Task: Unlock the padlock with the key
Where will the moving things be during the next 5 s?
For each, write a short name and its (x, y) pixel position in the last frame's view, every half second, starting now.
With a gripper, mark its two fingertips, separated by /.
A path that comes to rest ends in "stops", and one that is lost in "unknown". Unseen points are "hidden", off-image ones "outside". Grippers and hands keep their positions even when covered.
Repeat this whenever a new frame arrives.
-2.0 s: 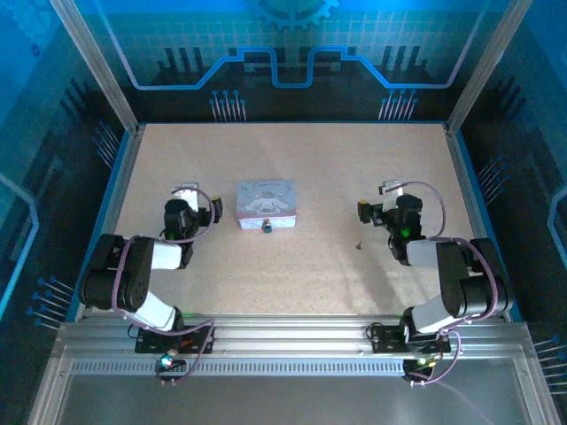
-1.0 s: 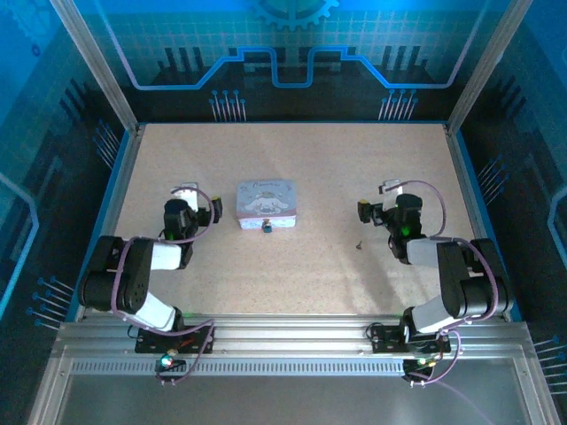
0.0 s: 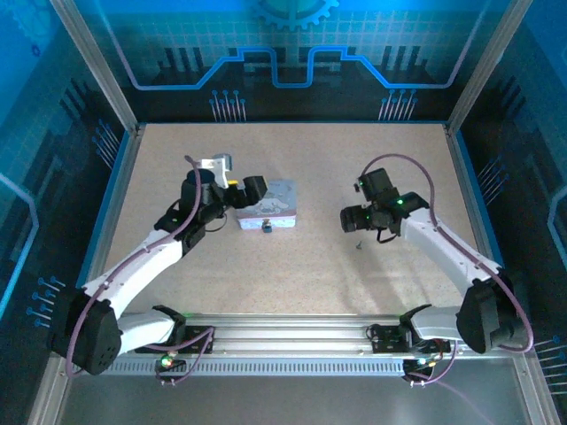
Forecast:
small metal key: (359, 245) hidden hidden hidden hidden hidden (319, 185) (309, 176) (299, 173) stops
robot's left gripper: (238, 183)/(263, 180) (256, 192)/(281, 189) (256, 192)/(281, 189) (256, 192)/(281, 189) (255, 191)/(280, 189) (249, 185)/(274, 182) (264, 171)/(274, 163) (286, 162)/(288, 154) (296, 163)/(298, 154) (303, 164)/(303, 156) (303, 162)/(303, 157)
robot's right gripper: (349, 220)/(375, 216) (352, 245)/(367, 241) (354, 249)/(364, 246) (354, 249)/(361, 247) (359, 246)/(360, 246) (342, 220)/(342, 220) (319, 189)/(319, 189) (311, 178)/(311, 178) (300, 177)/(300, 177) (296, 175)/(296, 175) (306, 172)/(306, 172)

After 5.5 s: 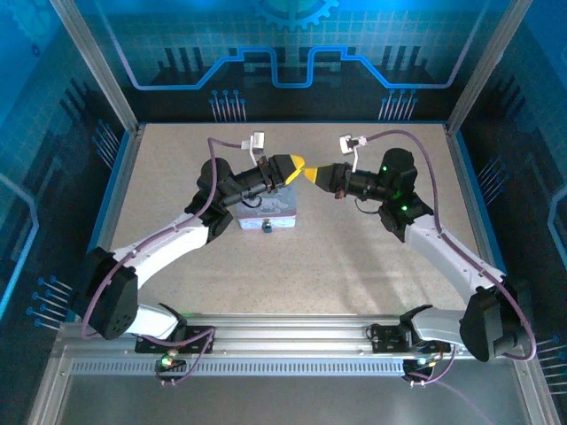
small metal key: (303, 169) (302, 172) (301, 174) (300, 177) (300, 176) (299, 176) (299, 176) (298, 175) (308, 181) (315, 191) (315, 193)
robot's left gripper: (303, 163)/(304, 161) (303, 168)/(303, 168) (299, 165)/(299, 165) (300, 168)/(300, 168) (300, 168)/(301, 168) (300, 168)/(301, 168) (300, 168)/(300, 168) (297, 167)/(302, 167) (244, 163)/(262, 157) (223, 190)/(244, 179) (238, 192)/(255, 182)
robot's right gripper: (307, 172)/(307, 172) (309, 178)/(309, 178) (320, 179)/(323, 176) (305, 178)/(306, 174) (300, 178)/(301, 176) (299, 178)/(301, 176) (299, 177)/(299, 177) (300, 179)/(300, 179) (314, 186)/(314, 186) (320, 196)/(320, 196) (320, 198)/(320, 198)

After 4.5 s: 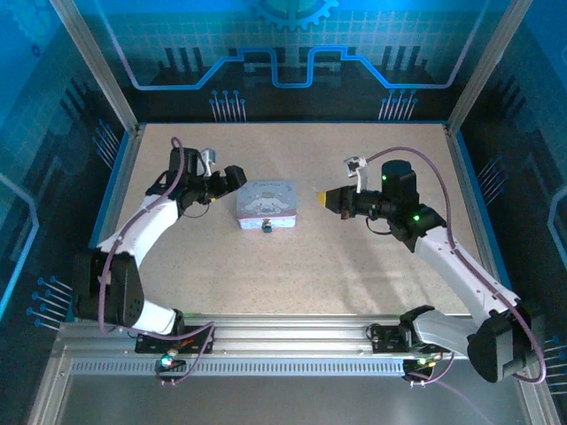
light blue tin box: (267, 203) (267, 203) (283, 205) (291, 206) stops
small blue padlock: (267, 227) (267, 227) (276, 226) (279, 228) (279, 228) (279, 228) hidden hidden hidden hidden hidden
small metal key: (315, 191) (315, 193) (316, 195) (316, 196) (315, 204) (303, 207) (298, 207) stops
robot's left gripper: (223, 189)/(244, 178) (238, 193)/(255, 182) (259, 184)/(275, 175) (269, 179)/(286, 172) (244, 176)/(264, 174) (250, 221)/(269, 222) (265, 230)/(282, 231) (267, 233)/(284, 234) (272, 228)/(287, 232) (280, 229)/(290, 232) (283, 231)/(292, 234)
robot's right gripper: (320, 196)/(320, 196) (320, 198)/(320, 198) (320, 199)/(320, 199) (321, 199)/(321, 199) (318, 207)/(318, 207) (306, 213)/(306, 213) (301, 209)/(301, 209) stops

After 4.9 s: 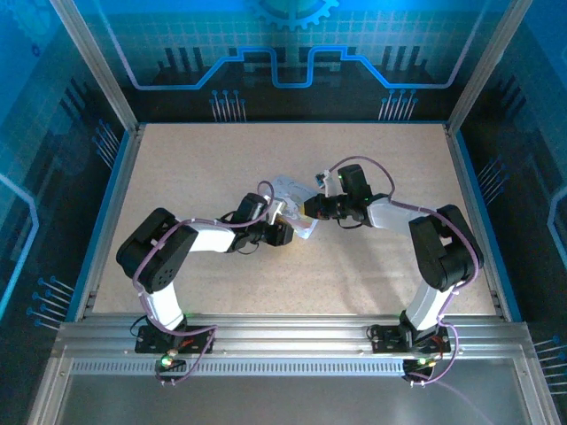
small metal key: (298, 207) (298, 207) (298, 207) (298, 207) (297, 207) (305, 206) (305, 230) (303, 221) (304, 227) (298, 230) (295, 230)
robot's left gripper: (283, 231)/(292, 234) (283, 230)/(292, 233) (280, 225)/(288, 227) (280, 225)/(287, 226) (281, 225)/(286, 226) (284, 221)/(289, 221) (283, 223)/(287, 222) (282, 224)/(286, 223) (283, 221)/(287, 219) stops
robot's right gripper: (302, 210)/(302, 210) (302, 210)/(302, 210) (302, 210)/(302, 210) (301, 210)/(301, 210) (301, 209)/(301, 209) (310, 211)/(310, 210) (310, 234)/(310, 234) (307, 222)/(308, 222) (308, 231)/(308, 231) (301, 233)/(301, 233) (299, 233)/(299, 233)

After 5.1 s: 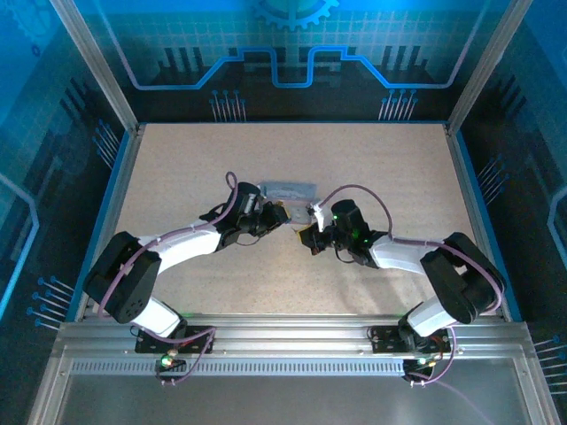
small metal key: (294, 229) (293, 226) stops
robot's right gripper: (299, 233)/(299, 233) (296, 229)/(296, 229) (296, 228)/(297, 228) (297, 227)/(298, 227) (297, 225)/(297, 225) (296, 224)/(296, 224) (295, 224)/(296, 224) (294, 223)/(294, 223) (292, 221)/(292, 221) (295, 222)/(295, 222) (299, 226)/(300, 225)

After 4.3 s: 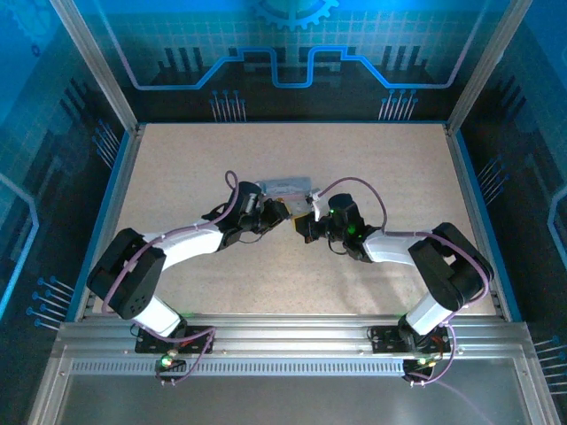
small metal key: (291, 218) (292, 220) (294, 223) (295, 225) stops
robot's left gripper: (285, 216)/(288, 213) (290, 219)/(293, 217) (289, 223)/(296, 217) (276, 223)/(285, 214) (276, 228)/(283, 219) (280, 229)/(285, 220) (284, 228)/(288, 221) (286, 225)/(288, 222) stops
robot's right gripper: (293, 220)/(293, 220) (298, 224)/(299, 224) (298, 226)/(298, 226) (296, 227)/(296, 227) (295, 228)/(295, 228) (294, 228)/(294, 228) (291, 231)/(292, 231) (291, 231)/(291, 231) (292, 225)/(299, 228) (301, 213)/(321, 210) (308, 228)/(331, 203)

